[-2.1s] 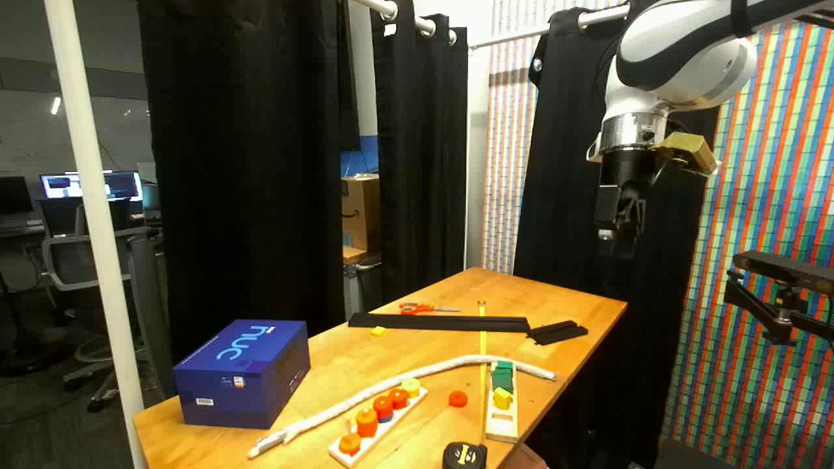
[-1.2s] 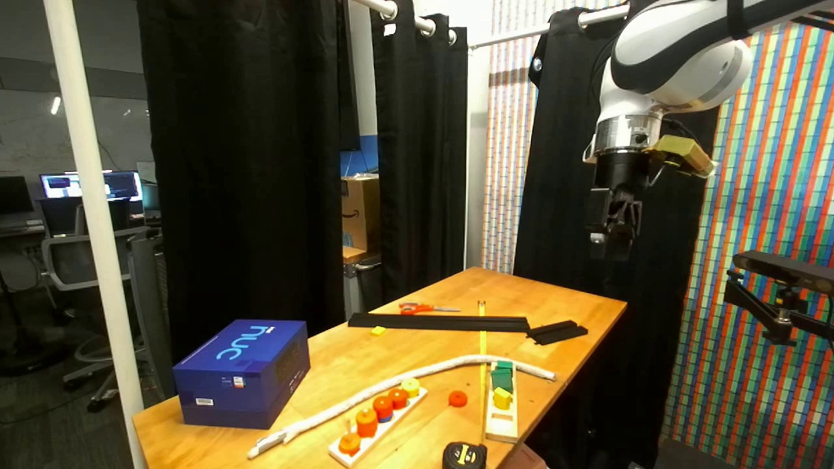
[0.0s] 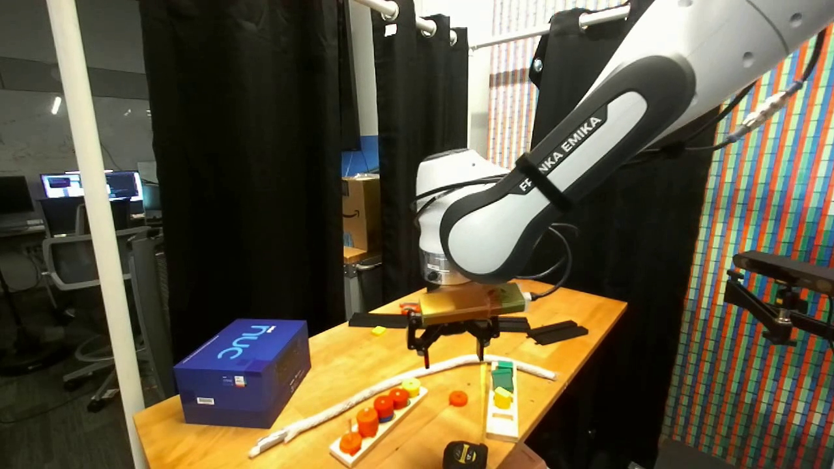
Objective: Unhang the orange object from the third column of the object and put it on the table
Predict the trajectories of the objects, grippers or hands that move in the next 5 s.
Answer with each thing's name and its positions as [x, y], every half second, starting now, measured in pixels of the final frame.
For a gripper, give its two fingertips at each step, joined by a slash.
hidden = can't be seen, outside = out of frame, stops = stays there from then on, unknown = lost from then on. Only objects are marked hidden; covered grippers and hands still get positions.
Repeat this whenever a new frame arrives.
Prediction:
gripper: [478, 356]/[429, 364] [435, 368]/[387, 367] [398, 383]/[357, 370] [396, 387]/[358, 371] [395, 403]/[358, 385] [398, 403]/[362, 384] [399, 406]/[364, 387] [400, 409]/[366, 390] [390, 408]/[374, 399] [387, 407]/[372, 398] [385, 397]/[369, 388]

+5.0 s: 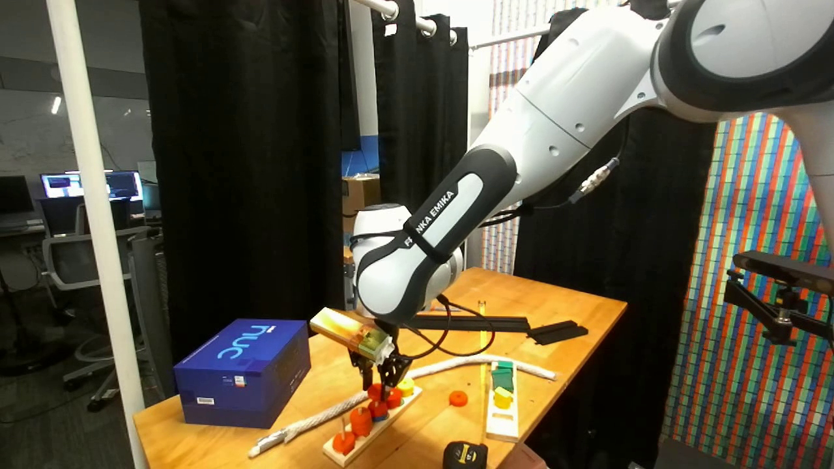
orange ring block: [377, 391] [400, 380] [420, 388] [433, 405] [429, 410] [435, 417] stops
gripper: [385, 397]/[369, 388] [408, 384]/[392, 376] [429, 393]/[413, 386] [442, 410]/[425, 402] [437, 414]/[420, 405] [443, 419]/[425, 410] [463, 413]/[422, 400] [492, 352]/[439, 360] [526, 301]/[478, 319] [554, 255]/[519, 271] [564, 261]/[536, 275]

